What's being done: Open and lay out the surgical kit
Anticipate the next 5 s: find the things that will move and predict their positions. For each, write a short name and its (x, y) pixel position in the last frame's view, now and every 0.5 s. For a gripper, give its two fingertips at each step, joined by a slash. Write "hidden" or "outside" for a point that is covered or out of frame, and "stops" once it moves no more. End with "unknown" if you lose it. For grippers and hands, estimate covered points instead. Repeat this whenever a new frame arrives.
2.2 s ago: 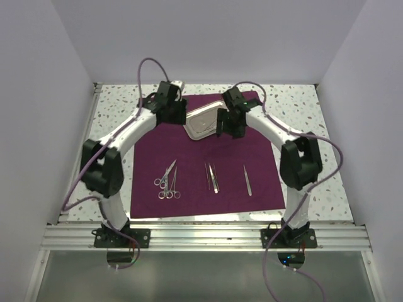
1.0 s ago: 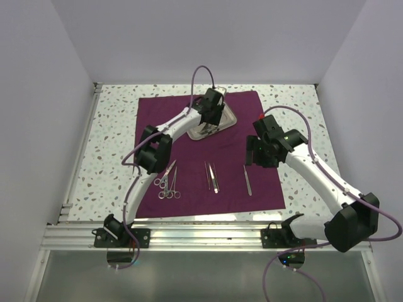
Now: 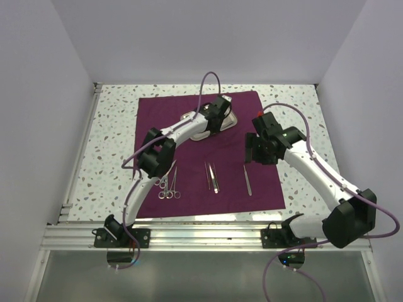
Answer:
steel scalpel handle: hidden hidden hidden (224, 138) (239, 160) (249, 174) (255, 183) stops
robot's left gripper: (213, 132)/(213, 132) (214, 133)/(215, 133) (217, 134)/(218, 134) (216, 141)/(217, 141) (238, 168)/(239, 168) (248, 182)/(254, 180) (246, 151)/(255, 150) (212, 129)/(219, 131) (218, 126)/(225, 129) (222, 129)/(230, 132) (220, 130)/(227, 133)
robot's right gripper: (247, 161)/(262, 163) (245, 160)/(261, 161) (243, 158)/(258, 159) (247, 153)/(263, 155) (266, 142)/(284, 146) (271, 148)/(291, 153) (270, 146)/(290, 151) (273, 149)/(293, 154) (268, 149)/(288, 153) stops

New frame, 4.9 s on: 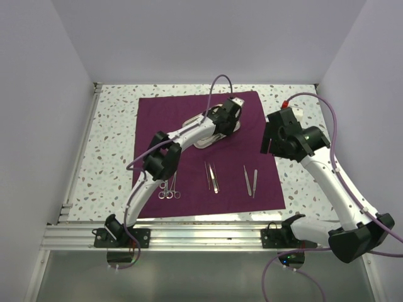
steel scalpel handle: (216, 137) (215, 136) (214, 135) (213, 135) (213, 135) (209, 139) (205, 143) (205, 143) (205, 143) (204, 142) (205, 139)
robot's left gripper: (221, 129)/(228, 133) (212, 128)/(218, 130) (215, 130)/(215, 130) (212, 130)/(213, 130) (212, 121)/(212, 121) (222, 137)/(222, 137) (196, 126)/(210, 129) (194, 133)/(205, 139) (195, 137)/(206, 143) (200, 141)/(202, 142) (204, 142)/(204, 142)
robot's right gripper: (267, 149)/(287, 153) (265, 149)/(285, 153) (265, 150)/(285, 153) (264, 150)/(284, 154) (263, 150)/(283, 154) (265, 150)/(284, 155) (266, 154)/(285, 159) (266, 155)/(286, 161) stops

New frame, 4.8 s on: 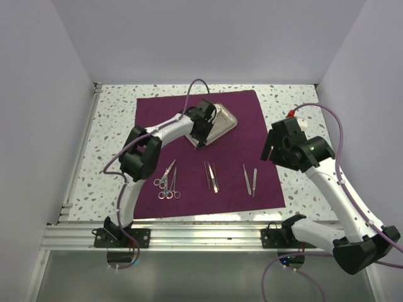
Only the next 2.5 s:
steel scalpel handle: (204, 142) (206, 137) (228, 152) (251, 175) (260, 179) (260, 179)
robot's left gripper: (202, 142)/(202, 142) (208, 138)/(208, 138) (234, 149)/(234, 149) (249, 171)/(251, 170) (255, 171)/(266, 168) (198, 126)/(209, 126)
robot's right gripper: (265, 157)/(285, 163) (265, 156)/(285, 162) (273, 153)/(292, 160) (283, 157)/(303, 165) (282, 158)/(302, 166) (264, 129)/(289, 134)

